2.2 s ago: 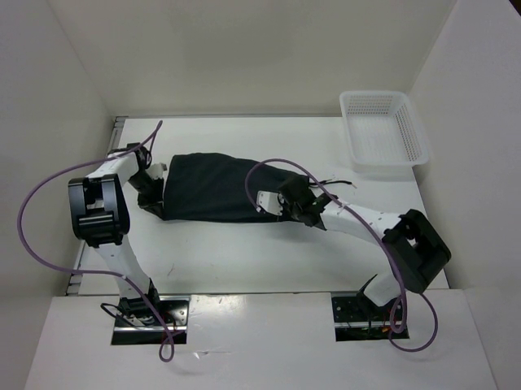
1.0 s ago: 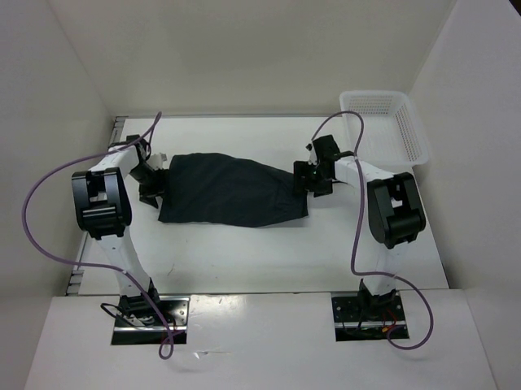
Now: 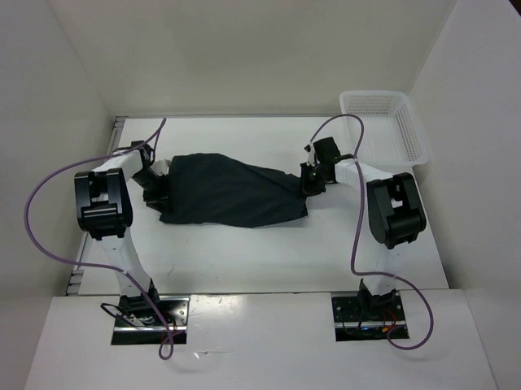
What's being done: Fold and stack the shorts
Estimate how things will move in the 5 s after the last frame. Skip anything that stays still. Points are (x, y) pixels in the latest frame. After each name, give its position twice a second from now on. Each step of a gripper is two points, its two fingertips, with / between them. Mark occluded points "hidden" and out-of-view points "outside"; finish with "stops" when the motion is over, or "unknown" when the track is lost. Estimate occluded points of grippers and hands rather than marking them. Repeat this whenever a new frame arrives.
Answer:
black shorts: (228, 192) (250, 197) (267, 199) (284, 198) (289, 188) (290, 180) (282, 174) (268, 166) (265, 171) (253, 180) (252, 187)
robot's left gripper: (166, 212)/(173, 211) (173, 211)/(184, 210) (245, 190)/(256, 195) (279, 193)/(288, 201) (276, 195)/(287, 203) (227, 190)/(241, 195) (230, 190)/(233, 191) (236, 181)/(239, 182) (214, 186)/(217, 187) (186, 187)/(196, 189) (230, 186)/(241, 193)
robot's right gripper: (298, 196)/(298, 196) (308, 189)/(308, 189) (323, 193)/(323, 193) (339, 183)/(339, 183) (344, 161)/(344, 161) (335, 157)/(335, 157) (318, 150)/(318, 150) (284, 138)/(284, 138) (296, 156)/(296, 156) (290, 164)/(291, 164) (301, 162)/(301, 162)

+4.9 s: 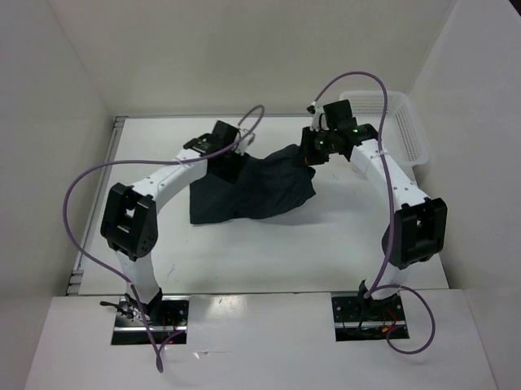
black shorts: (251, 186) (259, 189) (256, 197) (255, 202) (255, 202) (260, 197) (267, 187) (265, 185) (258, 183) (249, 182) (242, 183)
robot's left gripper: (223, 173)/(235, 180) (237, 202)/(247, 209) (219, 217)/(229, 225) (212, 215)/(223, 224) (234, 199)/(246, 209) (247, 194)/(258, 202) (266, 189)/(276, 197) (275, 182)/(286, 190) (250, 178)/(265, 186) (220, 166)/(236, 172) (199, 198)/(203, 199)
robot's right gripper: (295, 164)/(295, 164) (306, 169)/(306, 169) (308, 171)/(309, 171) (307, 184)/(307, 184) (306, 183)/(307, 183) (306, 173)/(306, 173) (299, 145)/(299, 145) (287, 141)/(288, 141) (279, 148)/(280, 149) (275, 147)/(275, 147) (253, 155)/(253, 155)

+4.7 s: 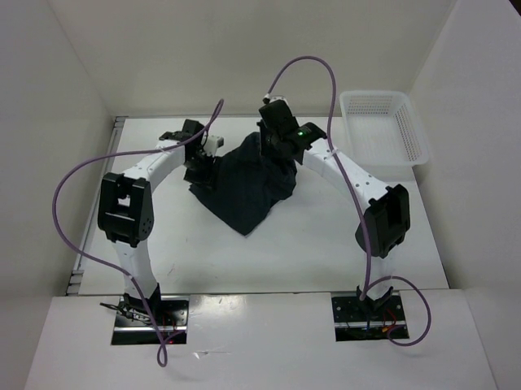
black shorts: (246, 182) (239, 185) (229, 191) (226, 188) (224, 187) (224, 187) (225, 187) (225, 187) (227, 185) (228, 181) (231, 178)
robot's left gripper: (202, 186)/(216, 190) (201, 196)/(202, 196) (203, 192)/(204, 192) (181, 186)/(195, 188) (175, 167)/(194, 169) (192, 187)/(211, 186) (199, 196)/(205, 196) (201, 196)/(202, 196) (199, 184)/(201, 184) (201, 181)/(202, 181) (204, 174)/(205, 174)
robot's right gripper: (263, 151)/(263, 151) (242, 160)/(242, 160) (212, 189)/(213, 189) (192, 211)/(199, 202) (211, 203)/(216, 192) (216, 208)/(218, 193) (218, 219)/(217, 204) (215, 205)/(215, 205) (217, 213)/(217, 213) (217, 231)/(216, 220) (243, 162)/(255, 153)

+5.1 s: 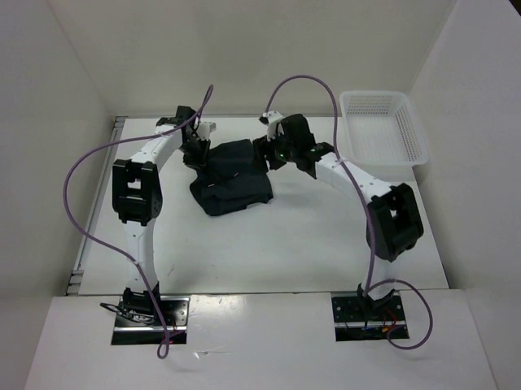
black shorts: (232, 178) (234, 177) (234, 179) (234, 182) (234, 182) (240, 188) (251, 200) (251, 199) (253, 198) (251, 192) (249, 191)
robot's left gripper: (206, 173)/(208, 173) (203, 171)/(213, 173) (203, 183)/(215, 185) (198, 188)/(215, 190) (194, 187)/(213, 190) (190, 185)/(211, 187) (197, 183)/(217, 184) (205, 195)/(224, 197) (214, 203)/(220, 203) (213, 188)/(218, 189) (205, 189)/(219, 193)
robot's right gripper: (251, 167)/(264, 159) (260, 191)/(274, 191) (270, 210)/(270, 210) (263, 194)/(275, 193) (265, 188)/(277, 189) (275, 201)/(275, 201) (276, 216)/(288, 213) (271, 171)/(283, 167) (278, 166)/(278, 166) (275, 161)/(275, 161) (280, 163)/(280, 163)

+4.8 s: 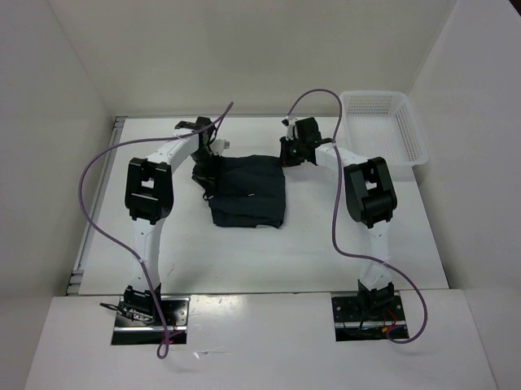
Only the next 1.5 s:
robot's left gripper: (208, 189)/(218, 191) (201, 187)/(221, 192) (172, 129)/(197, 134) (109, 161)/(137, 157)
robot's right gripper: (279, 165)/(279, 165) (275, 159)/(290, 157) (287, 126)/(311, 117) (364, 118)/(398, 114)

